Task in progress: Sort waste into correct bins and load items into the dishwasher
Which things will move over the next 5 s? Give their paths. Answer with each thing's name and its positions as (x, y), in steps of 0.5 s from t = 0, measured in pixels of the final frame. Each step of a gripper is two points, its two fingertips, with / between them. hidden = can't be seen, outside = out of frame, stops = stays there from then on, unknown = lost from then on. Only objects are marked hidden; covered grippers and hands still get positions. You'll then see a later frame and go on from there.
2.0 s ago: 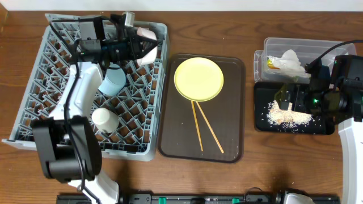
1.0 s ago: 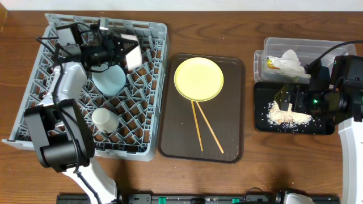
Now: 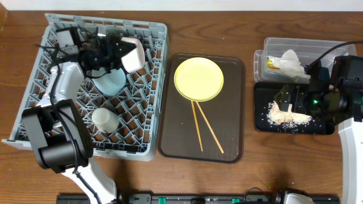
pink bowl: (132, 55) (131, 65) (132, 69) stops
wooden chopstick: (195, 117) (195, 117) (195, 117) (195, 117) (195, 117) (195, 117) (188, 117) (179, 112) (171, 107) (155, 103) (148, 100)
robot's left gripper: (134, 53)/(135, 46) (123, 60)/(127, 48) (109, 61)/(121, 48) (155, 77)/(181, 78) (174, 116)/(199, 115) (179, 122)/(197, 121) (187, 123)/(189, 123) (177, 125)/(177, 125) (172, 111)/(172, 111) (151, 104)/(152, 105) (148, 104)/(149, 104)

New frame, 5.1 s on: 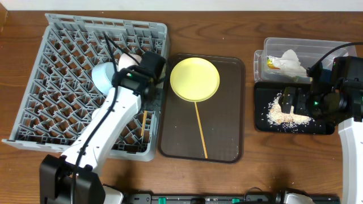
wooden chopstick: (200, 124) (200, 124) (200, 124) (200, 124) (200, 124) (200, 124) (199, 124) (192, 125) (189, 129) (183, 124) (147, 100)
robot's left gripper: (146, 102)/(147, 102) (144, 101)/(145, 101) (143, 106)/(146, 106) (142, 106)/(150, 107) (179, 103)/(193, 103) (191, 122)/(203, 121) (197, 127)/(199, 127) (192, 128)/(193, 128) (188, 135)/(189, 135) (181, 127)/(182, 127) (145, 97)/(146, 97)

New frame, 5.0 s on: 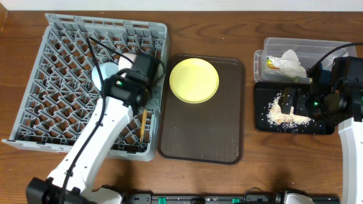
wooden chopstick: (147, 100) (148, 100) (148, 104) (147, 108) stops
yellow plate: (194, 80) (194, 80) (194, 80) (194, 80) (194, 80) (194, 80) (190, 79) (193, 77) (195, 72) (169, 60) (155, 67)
robot's left gripper: (145, 97)/(146, 97) (140, 90)/(152, 91) (170, 77)/(189, 85) (200, 84)/(216, 95) (202, 88)/(216, 100) (202, 91)/(210, 98) (204, 94)/(205, 95) (209, 97)/(209, 97) (216, 84)/(216, 85) (183, 60)/(184, 60) (160, 57)/(160, 57)

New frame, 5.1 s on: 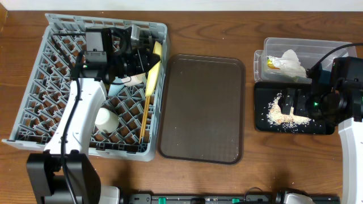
robot's left gripper: (157, 58)/(158, 58) (142, 60)/(158, 56) (102, 109)/(129, 102) (92, 118)/(121, 113) (85, 135)/(118, 132) stops
robot's right gripper: (280, 102)/(310, 108) (279, 92)/(309, 97) (262, 84)/(290, 84) (266, 96)/(295, 97) (276, 120)/(310, 121) (275, 129)/(308, 130) (280, 114)/(315, 114) (270, 112)/(304, 109) (264, 117)/(295, 114) stops

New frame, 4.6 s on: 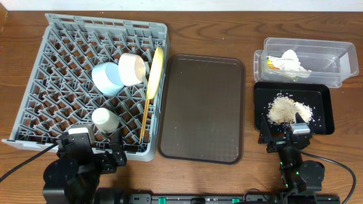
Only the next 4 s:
robot's left gripper: (85, 135)/(119, 132) (88, 136)/(121, 133) (98, 122)/(128, 121) (100, 114)/(129, 113) (102, 116)/(131, 116) stops

